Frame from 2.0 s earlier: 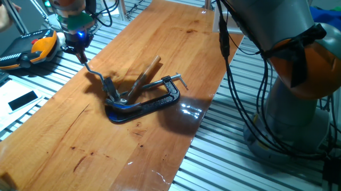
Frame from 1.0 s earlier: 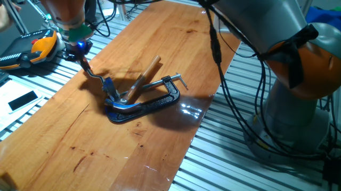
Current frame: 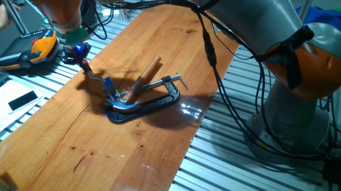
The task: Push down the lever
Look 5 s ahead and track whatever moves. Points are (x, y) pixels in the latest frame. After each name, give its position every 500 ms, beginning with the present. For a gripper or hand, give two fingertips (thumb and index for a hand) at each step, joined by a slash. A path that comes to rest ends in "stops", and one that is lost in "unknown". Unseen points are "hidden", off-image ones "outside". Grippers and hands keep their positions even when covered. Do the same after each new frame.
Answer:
human hand: (10, 6)/(19, 8) (10, 6)/(19, 8) (10, 6)/(19, 8) (10, 6)/(19, 8) (10, 6)/(19, 8) (10, 6)/(19, 8) (8, 7)/(17, 10) (5, 8)/(11, 17) outside outside outside

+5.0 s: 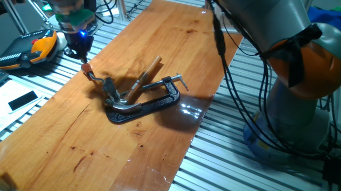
gripper: (83, 61)/(83, 61) (83, 61)/(83, 61) (83, 62)/(83, 62) (84, 59)/(84, 59) (88, 52)/(88, 52) (96, 53)/(96, 53) stops

